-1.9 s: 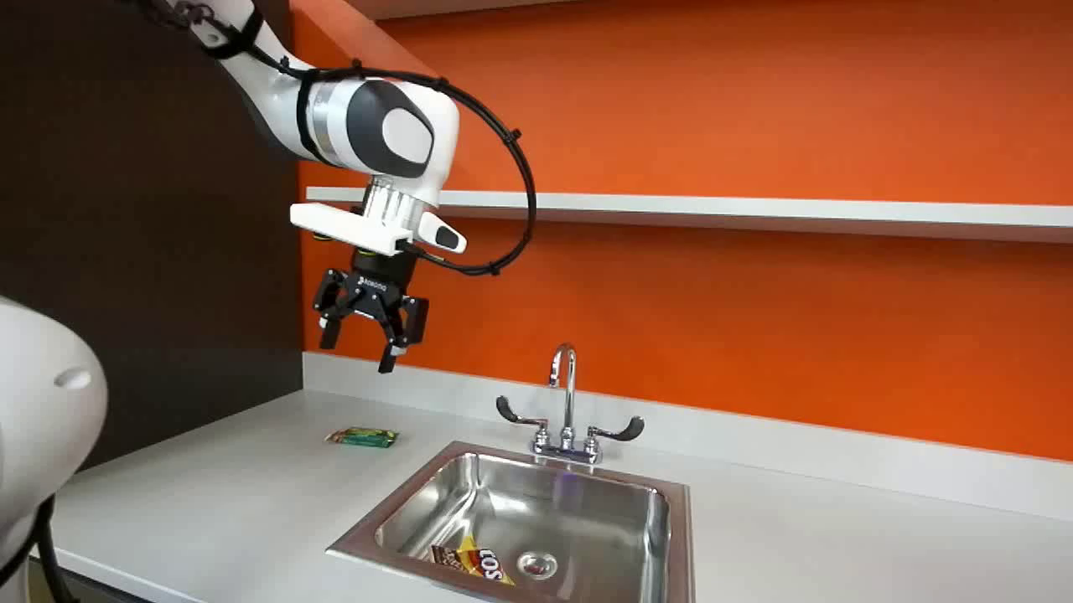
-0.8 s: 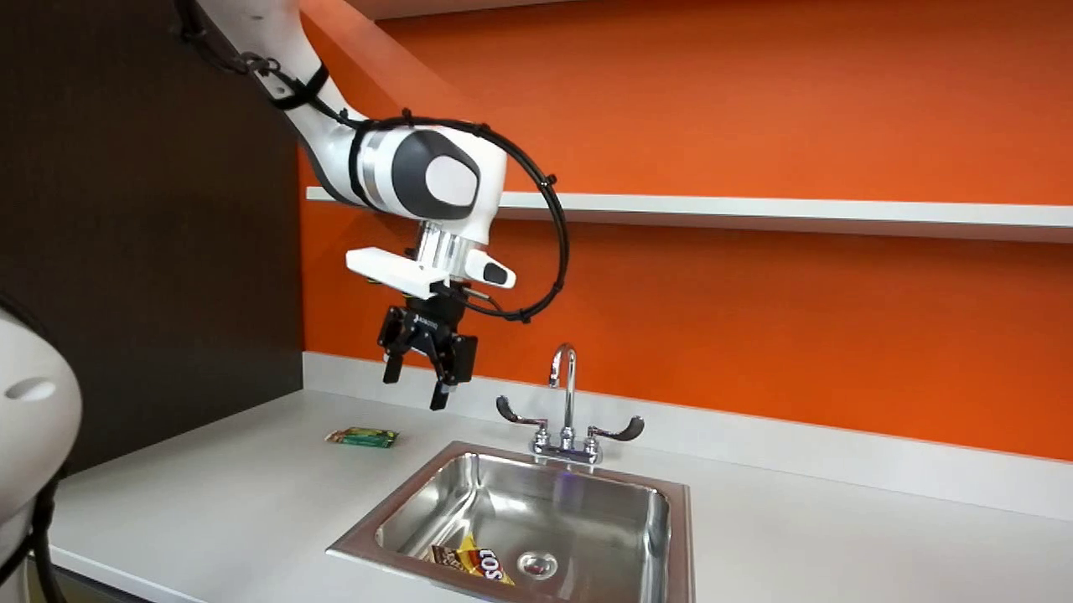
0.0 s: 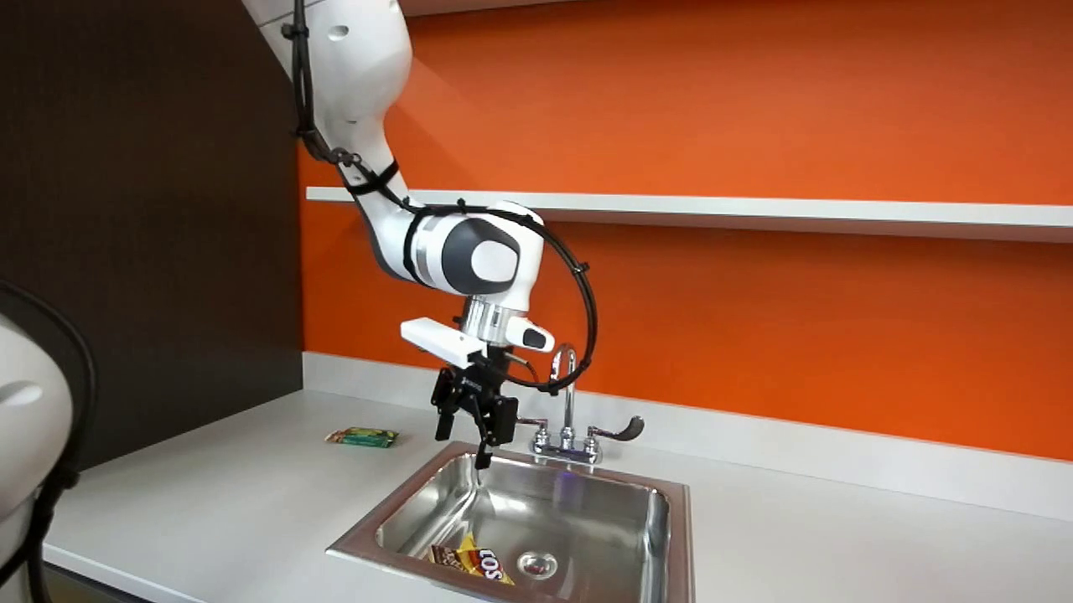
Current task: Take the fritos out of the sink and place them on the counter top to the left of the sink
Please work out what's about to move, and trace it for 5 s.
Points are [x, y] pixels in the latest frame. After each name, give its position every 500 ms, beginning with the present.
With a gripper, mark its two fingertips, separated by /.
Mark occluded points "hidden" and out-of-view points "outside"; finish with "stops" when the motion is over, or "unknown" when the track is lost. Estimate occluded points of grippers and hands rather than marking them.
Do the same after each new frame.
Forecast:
Fritos chip bag: [471, 568] [471, 568] [471, 568] [471, 568] [471, 568] [471, 568] [471, 568] [472, 570] [473, 571] [474, 564] [477, 545]
gripper: [483, 468]/[443, 442] [495, 498]/[457, 473] [493, 523]/[456, 498] [492, 538]/[456, 515] [489, 551]/[454, 530] [486, 560]/[452, 540] [482, 569]/[448, 549] [480, 575]/[450, 557] [469, 579]/[458, 573] [467, 572]/[467, 571] [472, 545]/[471, 544]

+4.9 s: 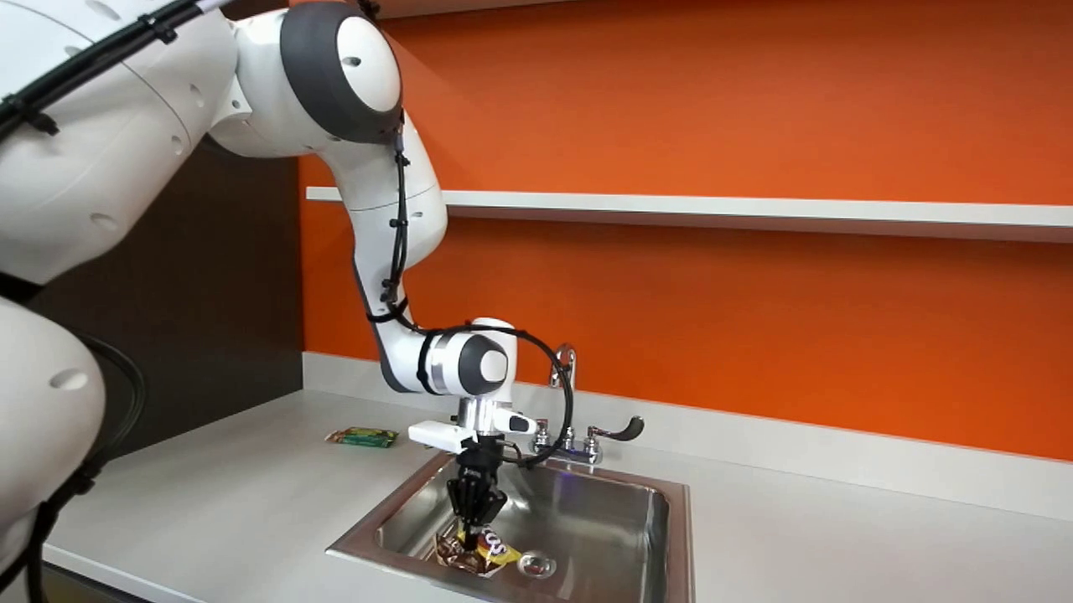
Fritos chip bag: [476, 551] [477, 509] [447, 476] [406, 452] [360, 456] [341, 472] [339, 480] [336, 490] stops
gripper: [471, 549]/[470, 549] [477, 505]/[476, 505] [461, 464]/[460, 464] [409, 444]/[408, 444] [358, 447]/[357, 447] [345, 465]/[344, 465] [344, 473]/[343, 473] [353, 474]/[334, 476] [372, 446]/[326, 450] [378, 411]/[330, 414] [371, 391]/[324, 391]

